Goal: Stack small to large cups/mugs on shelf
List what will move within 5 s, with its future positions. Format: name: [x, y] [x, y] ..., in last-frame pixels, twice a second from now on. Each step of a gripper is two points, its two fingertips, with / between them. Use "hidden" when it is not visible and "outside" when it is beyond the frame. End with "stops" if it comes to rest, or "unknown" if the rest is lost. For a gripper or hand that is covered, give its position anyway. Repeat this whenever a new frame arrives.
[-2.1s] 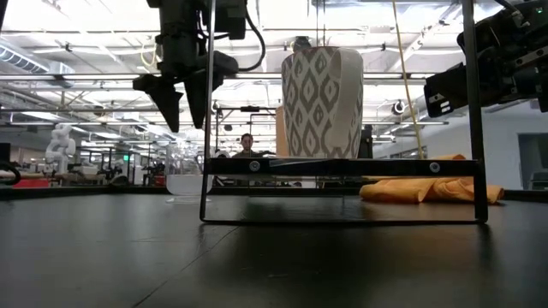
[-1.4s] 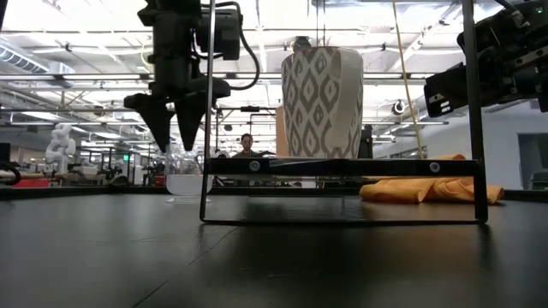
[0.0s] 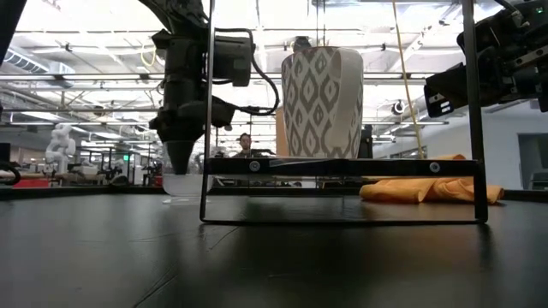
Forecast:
clear glass cup: [186, 173] [168, 172] stops
left gripper: [179, 175]/[182, 175] [174, 173]/[178, 170] [175, 164]/[180, 163] [177, 156]/[182, 156] [176, 151]/[181, 151] [172, 151]/[177, 150] [167, 151]/[172, 150] [170, 151]/[174, 150] [173, 151]/[175, 150] [176, 150]/[179, 150] [177, 149]/[180, 149]

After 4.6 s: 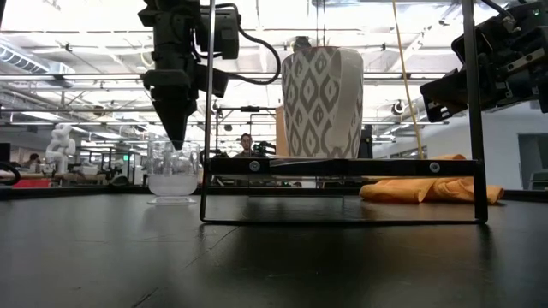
clear glass cup: [172, 172] [172, 172] [172, 172] [172, 172] [172, 172] [172, 172] [172, 172] [175, 161] [177, 100] [176, 109] [178, 114]
left gripper: [177, 150]/[180, 150] [177, 149]/[180, 149] [182, 150]/[185, 150] [181, 151]/[183, 151] [179, 155]/[181, 154] [177, 159]/[179, 158] [176, 162]/[177, 160] [178, 148]/[181, 146] [181, 97]/[183, 94] [177, 108]/[180, 105] [177, 115]/[180, 113]

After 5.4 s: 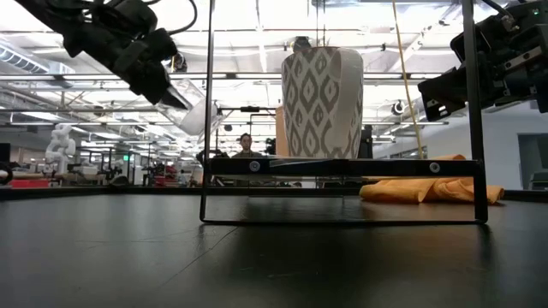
clear glass cup: [190, 110] [201, 107] [230, 96] [263, 93] [282, 102] [289, 111] [285, 118] [285, 129] [284, 141] [285, 146] [287, 147]
left gripper: [188, 110]/[190, 108] [197, 107]/[200, 105] [224, 97]/[227, 95] [258, 95]/[261, 92] [277, 100]/[279, 98] [283, 106]/[286, 103] [278, 110]/[282, 108] [279, 121]/[283, 119] [280, 132]/[283, 130] [281, 136]/[285, 135] [283, 137]/[287, 135]

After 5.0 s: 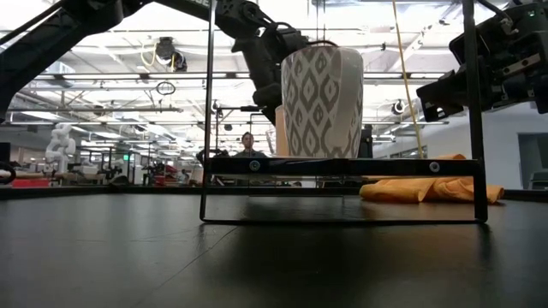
left gripper: [283, 137]/[287, 135] [285, 132]/[290, 132] [285, 111]/[291, 112] [275, 56]/[280, 56] [258, 18]/[261, 15] outside outside [134, 38]/[132, 34] [125, 59]/[125, 55] [115, 57]/[117, 53] [111, 59]/[113, 55]
right gripper: [416, 90]/[418, 95] [416, 90]/[418, 95] [416, 90]/[418, 95] [416, 88]/[417, 93] [415, 83]/[416, 88] [413, 77]/[415, 82] [413, 71]/[415, 76] stops

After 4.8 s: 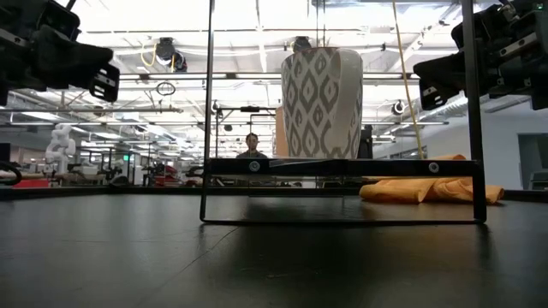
left gripper: [111, 56]/[113, 51] [112, 65]/[113, 60] [111, 76]/[113, 73] [111, 77]/[113, 74] stops

